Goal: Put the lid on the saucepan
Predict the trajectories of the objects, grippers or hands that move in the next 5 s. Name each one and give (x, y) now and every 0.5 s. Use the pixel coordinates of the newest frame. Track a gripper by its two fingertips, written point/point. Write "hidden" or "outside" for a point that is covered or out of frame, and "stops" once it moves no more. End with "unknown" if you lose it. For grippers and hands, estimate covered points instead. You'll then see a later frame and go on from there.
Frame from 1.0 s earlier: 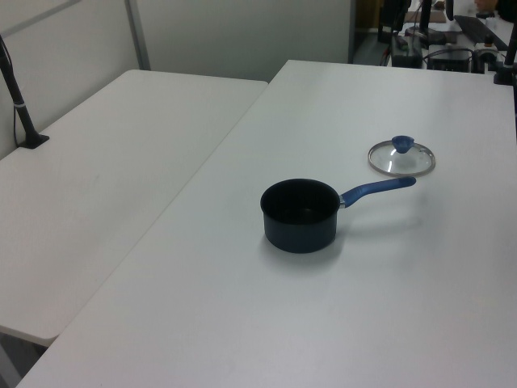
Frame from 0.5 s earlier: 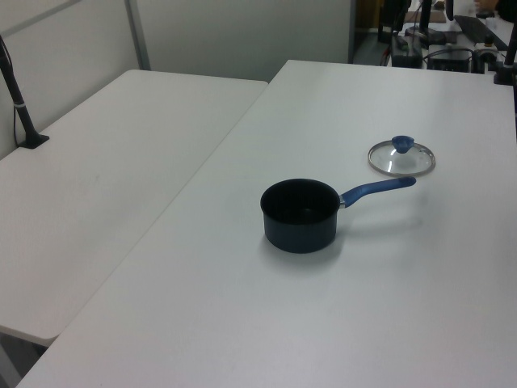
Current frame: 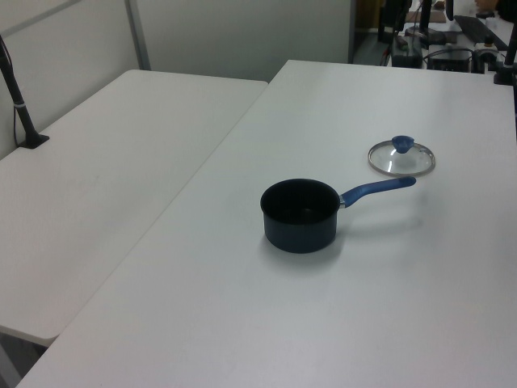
glass lid with blue knob: (402, 157) (402, 157) (402, 157) (402, 157) (402, 153) (393, 139) (342, 157) (310, 182) (301, 197) stops
gripper: (398, 32)/(388, 44) (412, 69)/(407, 85) (408, 123)/(403, 140) (407, 135)/(402, 151) (405, 141)/(400, 152) (401, 104)/(395, 115) (346, 105)/(335, 116) (316, 171)/(304, 187) (306, 177)/(292, 193) (306, 164)/(285, 185) (372, 51)/(350, 68)

